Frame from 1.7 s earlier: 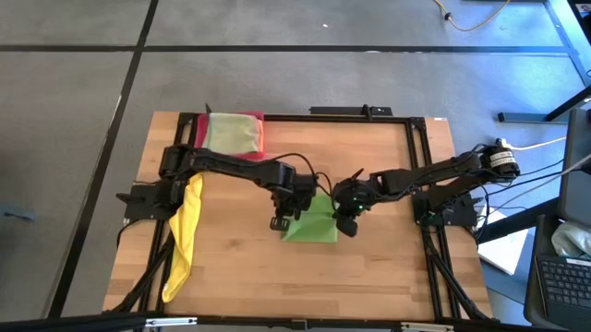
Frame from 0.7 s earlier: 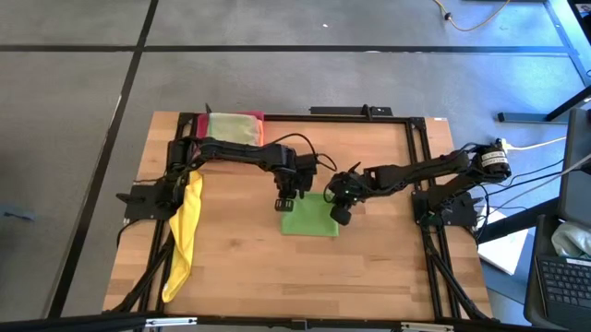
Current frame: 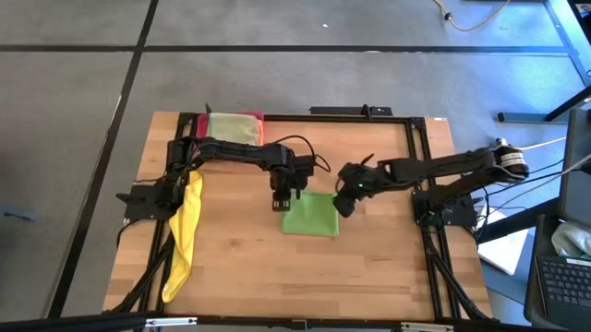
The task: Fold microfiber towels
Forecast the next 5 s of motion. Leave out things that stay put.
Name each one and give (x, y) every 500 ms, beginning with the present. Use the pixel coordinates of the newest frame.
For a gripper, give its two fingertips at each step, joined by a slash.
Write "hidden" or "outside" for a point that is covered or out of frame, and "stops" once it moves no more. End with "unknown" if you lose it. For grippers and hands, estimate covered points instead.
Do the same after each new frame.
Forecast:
green microfiber towel: (310, 214) (309, 214) (308, 214) (307, 214) (303, 216) (299, 218) (295, 219) (289, 200) (284, 190) (282, 195) (281, 197)
robot's left gripper: (284, 194)/(284, 199) (285, 182)/(285, 187) (274, 179)/(275, 184) (268, 191)/(270, 195) (269, 202)/(271, 206) (271, 209)/(274, 213) (274, 195)/(276, 199) (270, 180)/(272, 191) (272, 165)/(272, 178) (276, 174)/(271, 190) (284, 180)/(276, 192)
robot's right gripper: (334, 200)/(339, 193) (336, 208)/(347, 203) (327, 212)/(337, 209) (322, 213)/(331, 208) (322, 213)/(328, 208) (323, 206)/(324, 206) (304, 211)/(304, 211) (293, 200)/(293, 200) (278, 183)/(278, 183) (280, 185)/(280, 185) (284, 193)/(284, 192)

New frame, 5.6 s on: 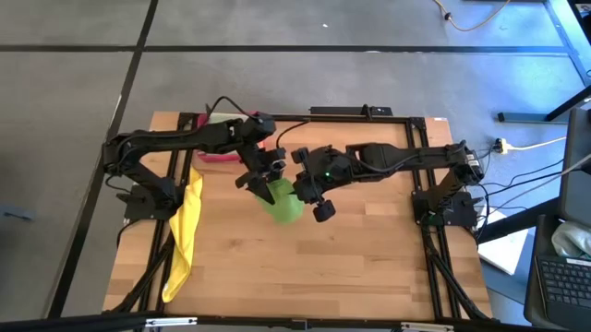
green microfiber towel: (281, 198) (285, 196) (281, 196) (250, 181) (233, 156) (231, 143) (232, 134) (233, 132) stops
robot's left gripper: (284, 197)/(274, 203) (290, 198)/(284, 207) (285, 198)/(285, 199) (261, 184)/(261, 184) (237, 154)/(237, 154) (234, 142)/(234, 142) (239, 132)/(239, 132) (238, 120)/(238, 125) (238, 118)/(239, 124) (236, 115)/(237, 121) (226, 116)/(228, 121)
robot's right gripper: (288, 192)/(288, 192) (289, 185)/(289, 184) (293, 185)/(293, 184) (296, 178)/(295, 174) (295, 179)/(295, 174) (302, 181)/(302, 176) (304, 181)/(304, 177) (307, 184)/(307, 179) stops

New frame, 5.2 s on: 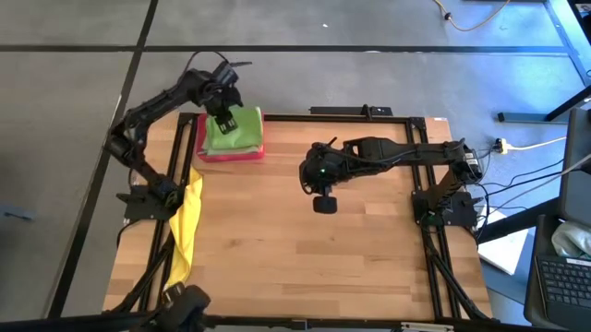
robot's left gripper: (223, 114)/(226, 119) (225, 130)/(227, 135) (208, 144)/(210, 149) (225, 122)/(228, 127) (222, 136)/(225, 138) (200, 175)/(202, 176) (188, 198)/(191, 199) (191, 191)/(193, 192) (196, 199)/(198, 201) (195, 202)/(196, 203) (187, 212)/(187, 212)
robot's right gripper: (305, 186)/(305, 181) (304, 188)/(304, 183) (295, 185)/(295, 181) (295, 185)/(295, 180) (302, 166)/(303, 162) (315, 171)/(314, 167) (326, 178)/(325, 174) (328, 176)/(327, 173) (323, 166)/(322, 162) (316, 145)/(316, 141) (314, 139)/(315, 135)

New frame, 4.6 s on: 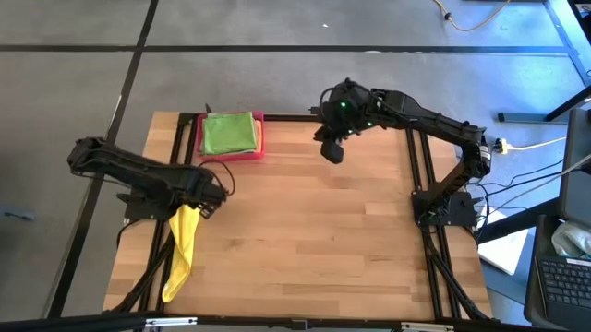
yellow microfiber towel: (184, 232) (184, 232) (184, 232) (185, 235) (187, 237) (188, 240) (192, 244) (194, 246) stops
robot's left gripper: (193, 199)/(194, 200) (186, 217)/(186, 217) (180, 237)/(183, 238) (183, 246)/(188, 249) (180, 244)/(186, 248) (185, 246)/(190, 250) (188, 252)/(194, 255) (193, 255)/(198, 258) (199, 257)/(199, 257) (199, 250)/(200, 250) (201, 250)/(208, 255)
robot's right gripper: (314, 141)/(315, 137) (315, 140)/(315, 136) (317, 149)/(317, 145) (321, 155)/(320, 151) (319, 154)/(318, 150) (316, 146)/(316, 142) (327, 128)/(327, 124) (329, 121)/(329, 117) (330, 120)/(330, 115) stops

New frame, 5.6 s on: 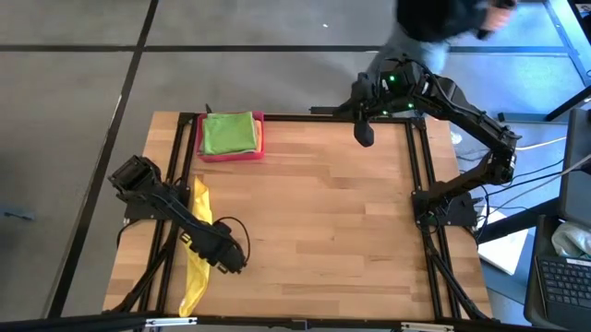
yellow microfiber towel: (197, 246) (197, 246) (209, 241) (241, 227) (273, 214) (287, 207) (287, 207) (287, 207) (285, 207) (278, 209) (265, 205)
robot's left gripper: (202, 250)/(208, 255) (204, 250)/(208, 254) (218, 248)/(218, 248) (277, 220)/(277, 220) (299, 196)/(299, 196) (275, 183)/(278, 185) (253, 181)/(255, 185) (270, 195)/(271, 197) (260, 199)/(261, 201) (246, 203)/(247, 205) (234, 196)/(236, 197)
robot's right gripper: (332, 117)/(333, 113) (330, 118)/(331, 114) (345, 134)/(345, 131) (358, 145)/(359, 142) (360, 147)/(361, 143) (356, 145)/(357, 142) (336, 147)/(337, 144) (333, 165)/(335, 161) (296, 193)/(298, 190) (302, 205)/(304, 201) (303, 201)/(304, 197)

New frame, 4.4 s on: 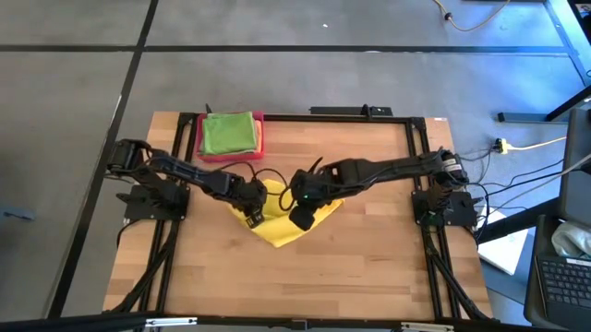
yellow microfiber towel: (282, 210) (265, 205) (267, 205) (270, 210) stops
robot's left gripper: (255, 207)/(256, 209) (236, 197)/(238, 199) (237, 211)/(239, 212) (252, 235)/(254, 235) (246, 237)/(248, 238) (236, 238)/(237, 240) (233, 243)/(235, 245) (237, 248)/(239, 249) (254, 250)/(256, 250) (257, 247)/(258, 247) (259, 245)/(261, 245)
robot's right gripper: (299, 205)/(302, 202) (305, 201)/(307, 197) (294, 203)/(294, 199) (305, 221)/(306, 218) (318, 235)/(318, 234) (325, 206)/(326, 204) (338, 224)/(344, 218) (335, 221)/(341, 215) (326, 222)/(331, 216) (328, 232)/(333, 228) (319, 220)/(319, 220)

